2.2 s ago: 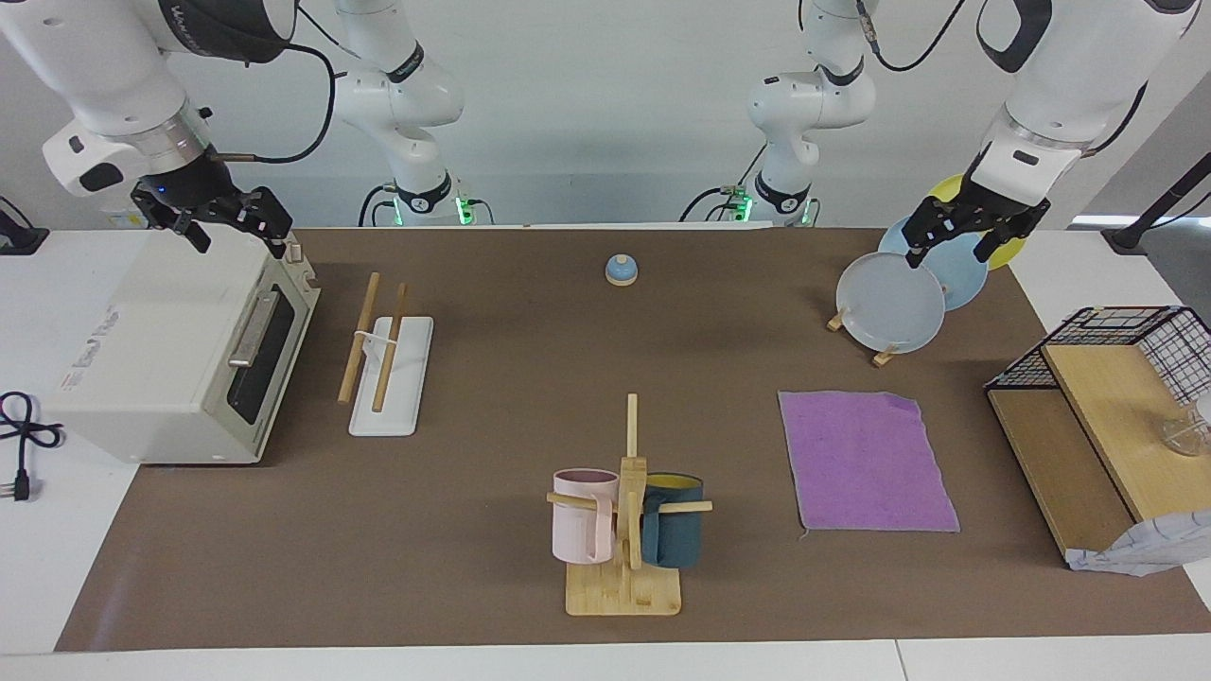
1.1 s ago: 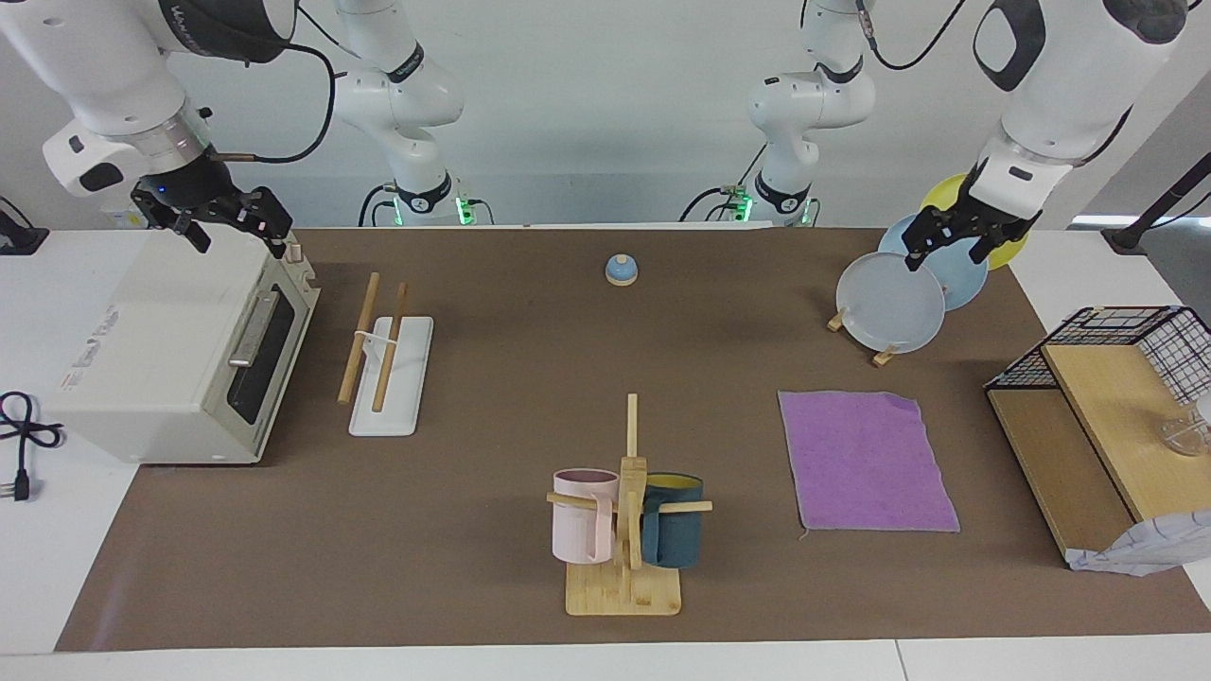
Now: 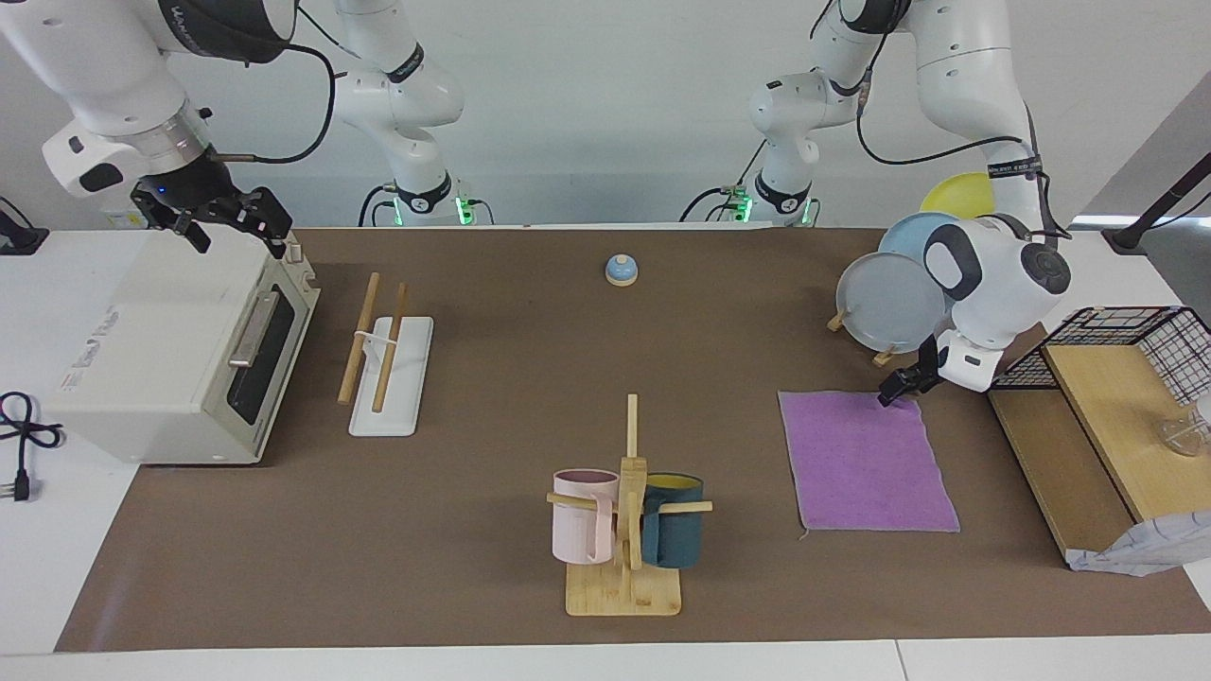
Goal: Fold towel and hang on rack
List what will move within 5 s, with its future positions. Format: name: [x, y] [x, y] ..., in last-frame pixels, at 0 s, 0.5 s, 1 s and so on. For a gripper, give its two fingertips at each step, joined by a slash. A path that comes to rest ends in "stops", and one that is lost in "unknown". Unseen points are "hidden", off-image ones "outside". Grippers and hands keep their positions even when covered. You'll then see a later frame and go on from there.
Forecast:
purple and gray towel: [865, 462] [865, 462] [865, 462] [865, 462] [865, 462] [866, 460] [870, 458] [866, 453] [799, 433] stops
robot's left gripper: [885, 404]/[921, 392] [891, 416]/[924, 403] [897, 419]/[922, 410] [900, 419]/[917, 413] [900, 418]/[914, 413] [905, 413]/[906, 413] [913, 414]/[914, 414] [886, 399]/[887, 399] [764, 381]/[765, 382] [755, 384]/[773, 384] [794, 384]/[844, 380]

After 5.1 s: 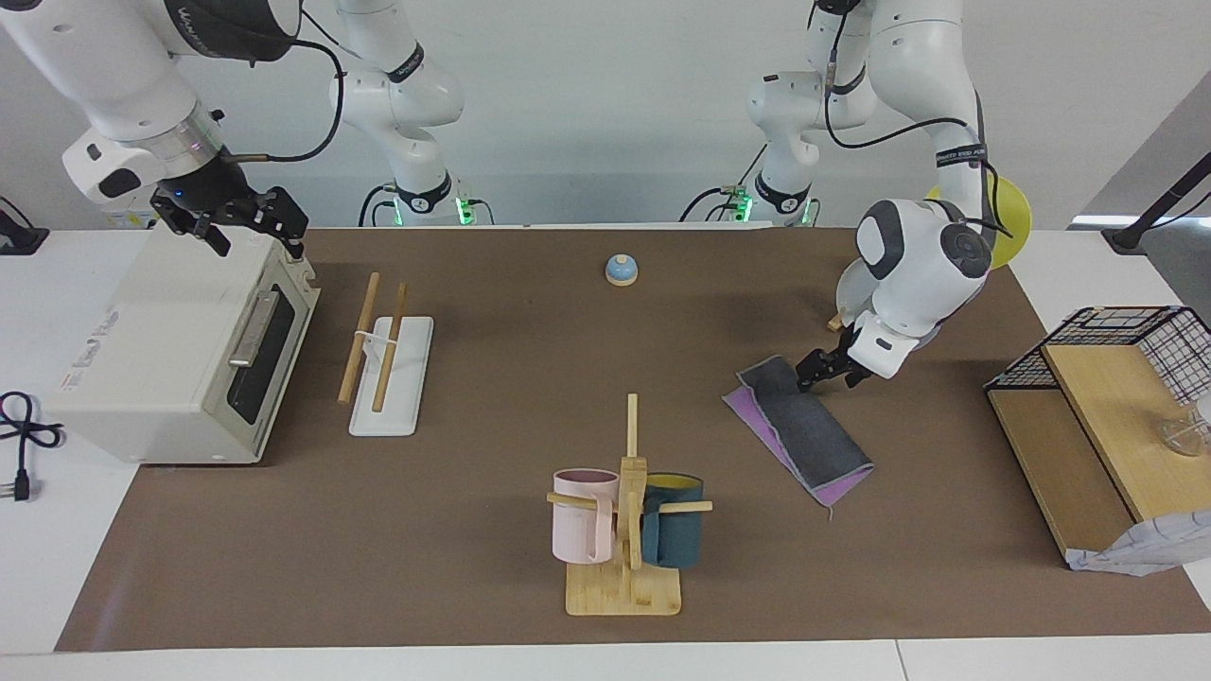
purple and gray towel: [799, 433] [799, 433] [799, 433] [799, 433] [799, 433] [797, 426] [760, 390] [658, 317] [588, 287] [554, 275] [552, 273]
robot's left gripper: [803, 388]/[849, 384] [782, 393]/[815, 385] [777, 390]/[802, 382] [777, 386]/[793, 381] [784, 383]/[785, 382] [787, 380]/[788, 380] [753, 350]/[753, 350] [663, 287]/[663, 286] [579, 253]/[579, 252] [555, 239]/[554, 238] [553, 239]/[553, 238]
robot's right gripper: [227, 250]/[295, 253] [233, 247]/[301, 249] [238, 244]/[305, 247] [247, 244]/[315, 245] [246, 244]/[314, 245] [244, 244]/[312, 245] [281, 255]/[331, 264] [364, 240]/[377, 267] [444, 243]/[438, 283] [493, 239]/[492, 277] [523, 239]/[526, 274]

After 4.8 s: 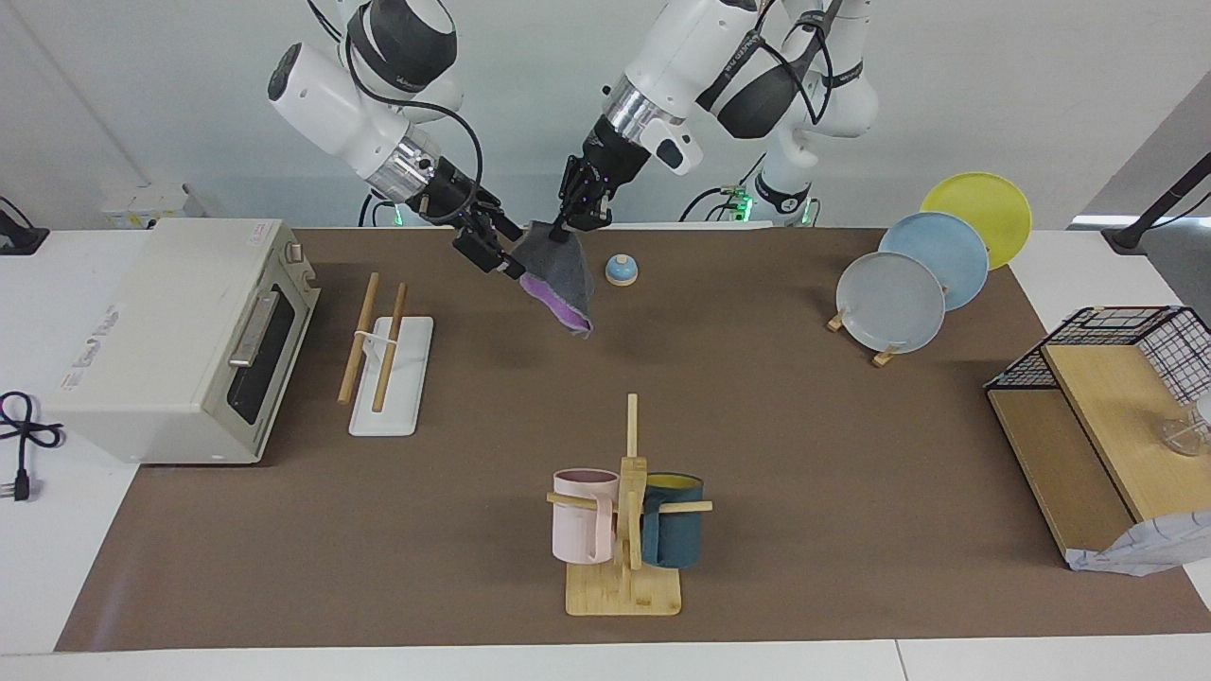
purple and gray towel: [551, 274] [555, 273] [559, 276] [559, 279] [544, 285] [437, 319] [373, 323] [358, 319] [380, 329] stops
robot's left gripper: [553, 239]/[553, 238] [553, 239]/[553, 238] [552, 238]/[552, 238] [551, 238]/[551, 237] [572, 262]/[567, 239] [701, 332]/[698, 293] [792, 349]/[801, 317] [844, 335]/[880, 311] [883, 271]/[940, 263] [889, 257]/[949, 251] [885, 276]/[945, 270]
robot's right gripper: [518, 239]/[520, 274] [535, 250]/[538, 283] [557, 278]/[560, 296] [560, 287]/[560, 288] [549, 290]/[549, 290] [456, 310]/[457, 310] [342, 318]/[343, 318] [317, 317]/[318, 317] [305, 314]/[322, 318] [279, 301]/[331, 314] [199, 239]/[263, 249]

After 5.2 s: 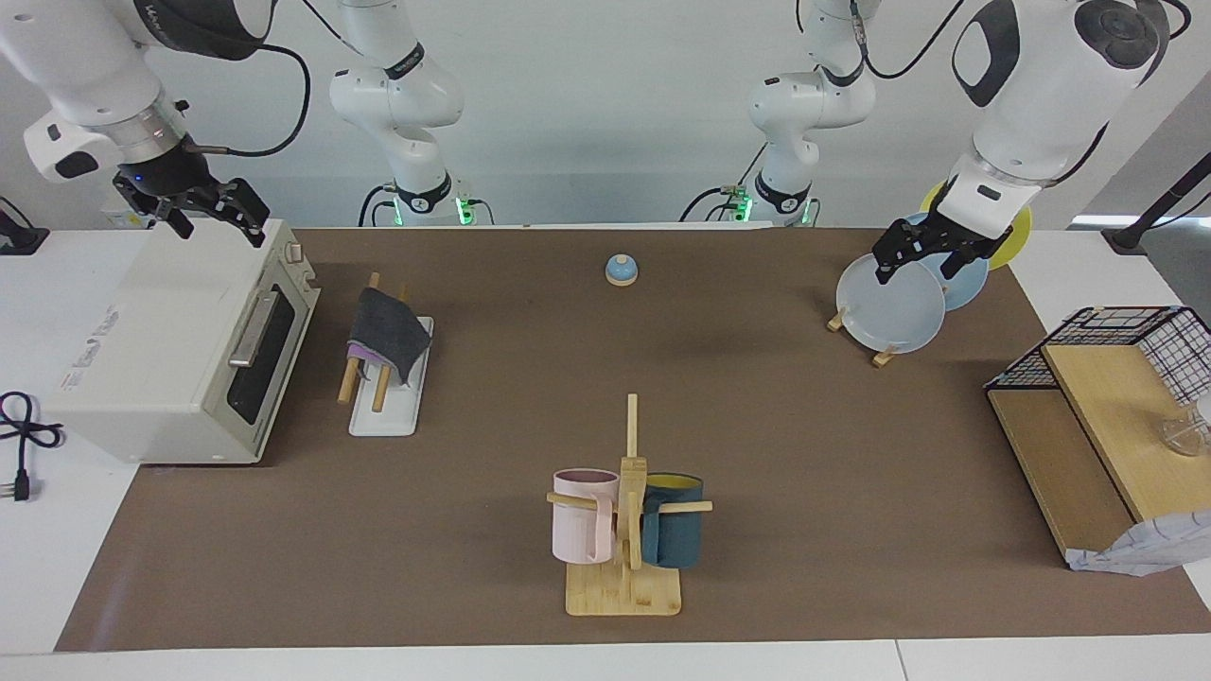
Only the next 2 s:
robot's right gripper: [190, 233]/[257, 241] [203, 235]/[273, 241] [217, 238]/[289, 243] stops

